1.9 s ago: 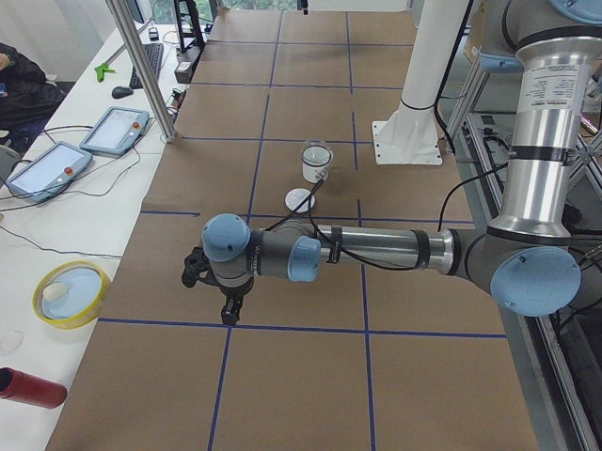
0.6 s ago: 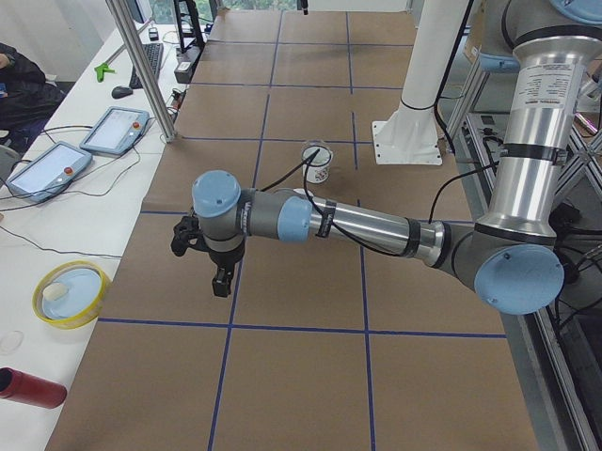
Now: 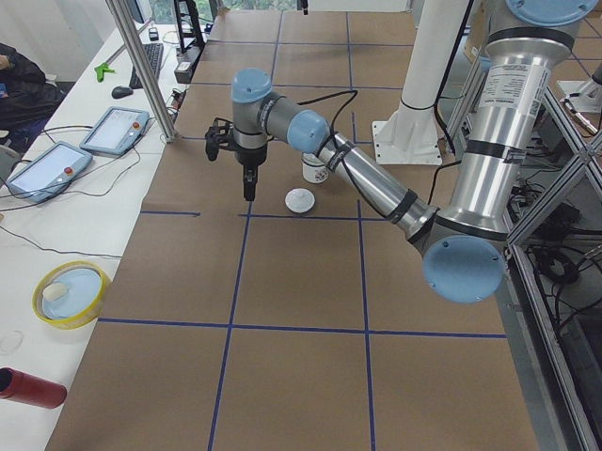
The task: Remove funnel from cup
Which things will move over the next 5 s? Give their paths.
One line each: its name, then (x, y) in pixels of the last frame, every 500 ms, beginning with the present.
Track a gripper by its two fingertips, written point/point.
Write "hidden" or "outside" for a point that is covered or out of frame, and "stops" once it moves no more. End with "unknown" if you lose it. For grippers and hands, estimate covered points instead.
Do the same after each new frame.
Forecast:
clear funnel: (317, 154) (317, 154) (317, 154) (317, 154) (317, 154) (317, 154) (317, 153) (315, 145) (311, 130) (284, 137) (257, 144)
robot's left gripper: (249, 202)/(251, 176) (277, 154)/(276, 133) (300, 141)/(298, 122) (308, 142)/(306, 124) (315, 147)/(311, 131) (317, 151)/(313, 137) (314, 148)/(313, 143) (316, 135)/(316, 134) (307, 121)/(306, 120) (274, 116)/(274, 115) (239, 121)/(238, 119)

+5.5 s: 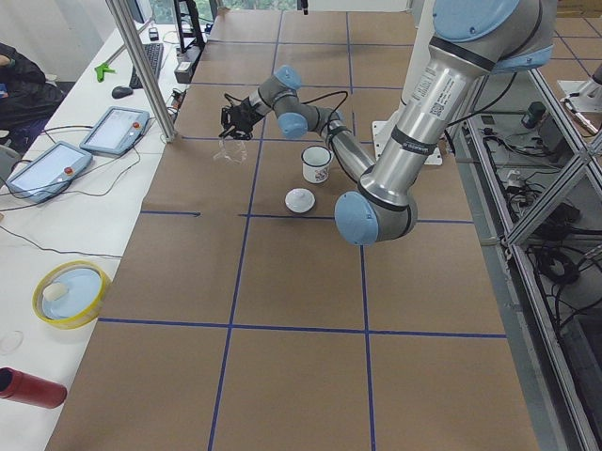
clear funnel: (231, 151) (232, 160) (232, 169) (231, 172) stops
robot's left gripper: (223, 139)/(222, 138) (231, 154)/(230, 153) (227, 158)/(226, 157) (222, 163)/(221, 162) (222, 165)/(221, 164) (225, 166)/(224, 165) (236, 175)/(228, 163) (239, 168)/(227, 147) (246, 160)/(236, 138) (263, 170)/(256, 148) (275, 184)/(271, 164)

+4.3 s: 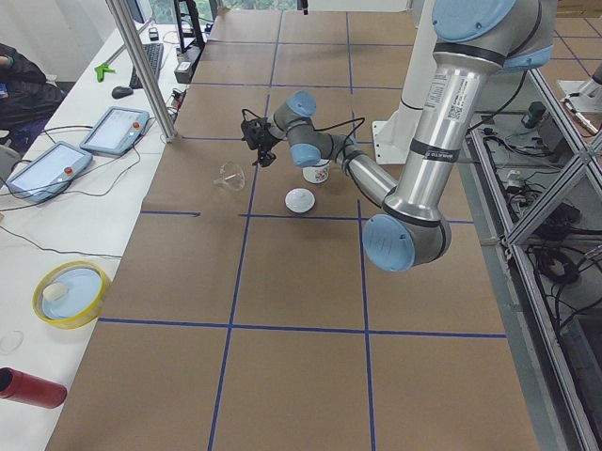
robot's left gripper: (255, 165)/(246, 143) (270, 178)/(265, 157) (289, 190)/(286, 171) (300, 197)/(297, 178) (300, 200)/(297, 182) (298, 202)/(295, 186) (296, 199)/(295, 190) (296, 197)/(295, 191) (297, 190)/(297, 189) (298, 198)/(296, 185) (298, 200)/(296, 187)

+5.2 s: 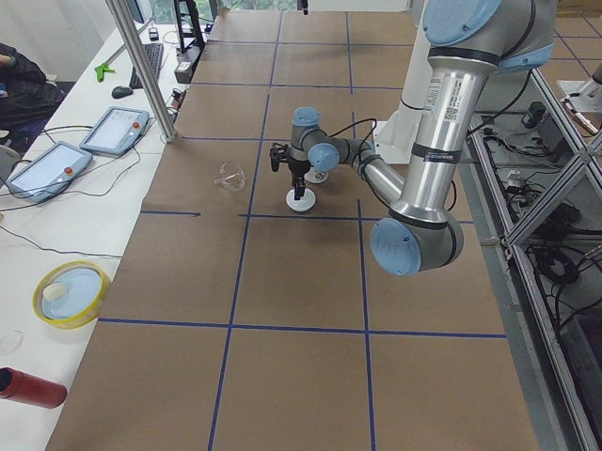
white round lid: (301, 199) (301, 199) (301, 199) (301, 199) (301, 199) (301, 199) (301, 199) (301, 199) (301, 198) (299, 191) (297, 180)
robot's left gripper: (298, 200)/(296, 187) (298, 199)/(296, 186) (298, 199)/(296, 187) (298, 200)/(296, 188) (298, 200)/(296, 187) (298, 200)/(296, 187) (298, 200)/(297, 187) (298, 199)/(297, 188) (300, 198)/(299, 190) (300, 195)/(299, 189) (302, 186)/(301, 179)

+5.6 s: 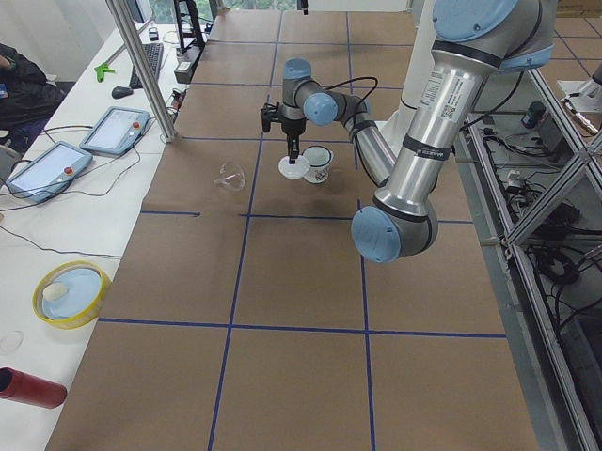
white round lid: (293, 166) (302, 160) (310, 154) (316, 150) (316, 151) (317, 153) (317, 154) (317, 154) (317, 154) hidden hidden
robot's left gripper: (293, 164)/(292, 157) (304, 151)/(302, 144) (315, 147)/(313, 140) (316, 148)/(313, 142) (315, 149)/(313, 143) (316, 151)/(313, 142) (317, 151)/(311, 135) (309, 146)/(304, 128) (270, 158)/(270, 140) (237, 210)/(246, 188) (221, 276)/(236, 249)

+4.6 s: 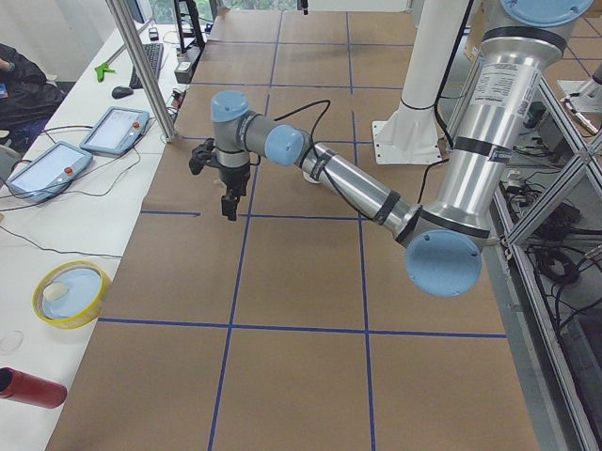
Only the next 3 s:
robot's left gripper: (233, 221)/(243, 198) (223, 288)/(238, 259) (246, 331)/(258, 298) (254, 338)/(264, 304) stops

